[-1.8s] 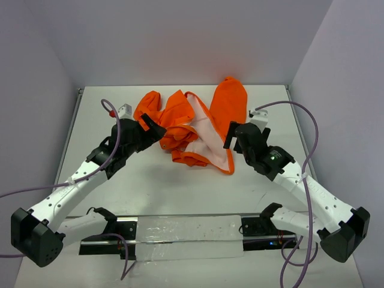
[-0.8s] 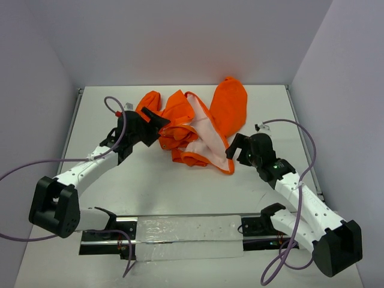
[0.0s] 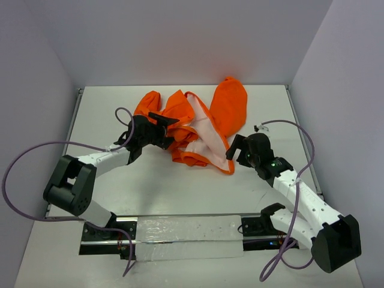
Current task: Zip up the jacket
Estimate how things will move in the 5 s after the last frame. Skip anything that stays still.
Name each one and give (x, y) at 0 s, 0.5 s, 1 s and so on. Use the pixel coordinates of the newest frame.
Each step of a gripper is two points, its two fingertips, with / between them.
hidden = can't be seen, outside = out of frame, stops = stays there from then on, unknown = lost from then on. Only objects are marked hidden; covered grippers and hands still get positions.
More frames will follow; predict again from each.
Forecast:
orange jacket: (194, 124) (194, 124) (193, 122) (181, 109) (176, 132) (178, 165) (177, 148) (177, 140) stops
robot's left gripper: (176, 137)/(178, 120) (171, 113)/(171, 113) (155, 93)/(155, 93) (112, 56)/(112, 56) (29, 47)/(29, 47) (129, 103)/(129, 103) (131, 69)/(131, 69) (156, 87)/(156, 87) (142, 87)/(142, 87) (130, 89)/(130, 89) (132, 90)/(132, 90)
robot's right gripper: (227, 153)/(245, 159) (219, 154)/(237, 156) (220, 150)/(220, 150) (242, 94)/(242, 94) (309, 76)/(310, 76) (244, 101)/(244, 101) (236, 77)/(236, 77) (231, 89)/(249, 94) (172, 151)/(186, 148) (166, 142)/(182, 140) (173, 147)/(185, 146)

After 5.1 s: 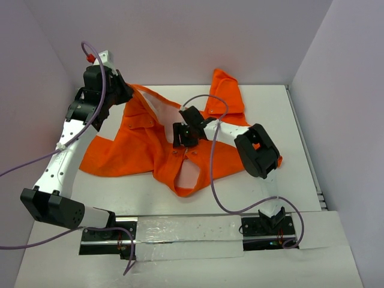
orange jacket: (177, 137) (176, 140) (175, 147) (175, 149) stops
robot's left gripper: (132, 90)/(132, 90) (132, 90)/(132, 90) (132, 91)/(132, 91) (132, 96)/(132, 96) (132, 96)/(132, 96) (131, 95)/(131, 95) (134, 96)/(134, 96) (138, 103)/(138, 103) (140, 104)/(140, 104) stops
robot's right gripper: (173, 147)/(184, 146) (179, 149)/(179, 149) (180, 150)/(180, 150) (181, 164)/(183, 164) (180, 165)/(184, 165) (181, 168)/(181, 168) (172, 213)/(176, 210) (189, 176)/(203, 171) (199, 176)/(206, 171) (197, 174)/(205, 169) (203, 176)/(203, 176)

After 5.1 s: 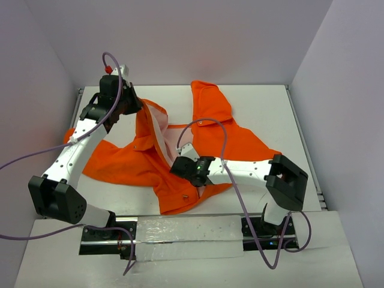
orange jacket: (175, 152) (176, 156) (178, 160) stops
robot's left gripper: (141, 104)/(141, 104) (140, 99)/(140, 99) (143, 106)/(143, 106) (164, 122)/(164, 122) (193, 118)/(210, 121) (178, 117)/(195, 118) (169, 138)/(185, 138) (178, 141)/(178, 141) (176, 145)/(176, 145) (167, 158)/(182, 157) (168, 155)/(178, 155)
robot's right gripper: (203, 175)/(203, 175) (215, 188)/(215, 188) (202, 191)/(218, 186) (198, 147)/(214, 146) (230, 143)/(245, 147) (207, 144)/(218, 147) (200, 137)/(208, 144) (194, 130)/(201, 136) (197, 136)/(197, 136) (196, 132)/(196, 132) (194, 126)/(194, 126)

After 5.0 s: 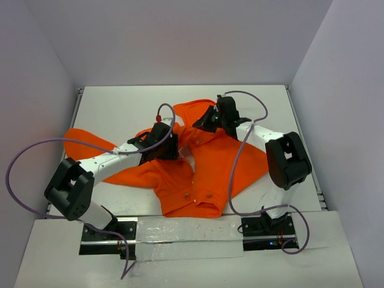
robot's left gripper: (168, 154)/(178, 155) (177, 153)/(177, 153) (154, 140)/(170, 138) (174, 127)/(183, 123) (181, 122)/(185, 120) (178, 124)/(182, 120) (182, 121)/(183, 120) (182, 120)/(182, 120) (181, 125)/(181, 125) (180, 130)/(180, 130) (182, 133)/(182, 133)
robot's right gripper: (194, 125)/(194, 125) (190, 119)/(190, 119) (188, 116)/(188, 116) (182, 125)/(182, 125) (180, 127)/(180, 127) (182, 129)/(182, 129) (183, 129)/(183, 129) (183, 129)/(183, 129) (194, 129)/(201, 124) (183, 126)/(189, 124) (177, 124)/(180, 123)

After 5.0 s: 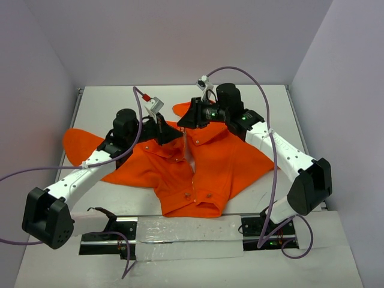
robot's left gripper: (182, 133)/(182, 133) (181, 132)/(181, 132) (180, 132)/(180, 132) (179, 131)/(179, 131) (179, 133)/(179, 133) (179, 132)/(179, 132) (168, 127)/(168, 127) (150, 134)/(150, 134) (145, 132)/(145, 132) (142, 129)/(142, 129) (142, 129)/(142, 129)
robot's right gripper: (177, 124)/(180, 123) (179, 132)/(180, 132) (186, 134)/(192, 130) (177, 129)/(186, 125) (179, 126)/(188, 123) (187, 126)/(195, 123) (190, 112)/(208, 110) (182, 109)/(197, 107) (178, 114)/(190, 113) (198, 121)/(198, 121) (222, 126)/(222, 126)

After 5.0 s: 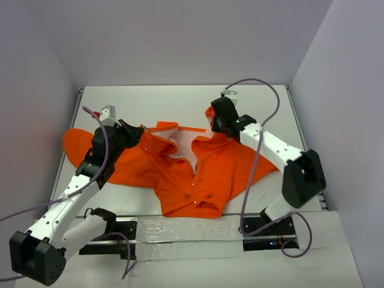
robot's left gripper: (142, 129)/(142, 129) (141, 124)/(141, 124) (145, 125)/(145, 125) (145, 127)/(145, 127) (145, 127)/(145, 127) (145, 127)/(145, 127) (145, 127)/(145, 127) (145, 127)/(145, 127) (149, 130)/(149, 130) (164, 135)/(164, 135) (169, 140)/(169, 140)
robot's right gripper: (218, 126)/(218, 126) (265, 119)/(265, 119) (241, 145)/(241, 145) (206, 164)/(208, 164) (195, 170)/(206, 165) (191, 171)/(201, 162) (189, 171)/(197, 163) (192, 166)/(192, 166) (200, 151)/(200, 151) (190, 141)/(190, 141) (185, 135)/(185, 135)

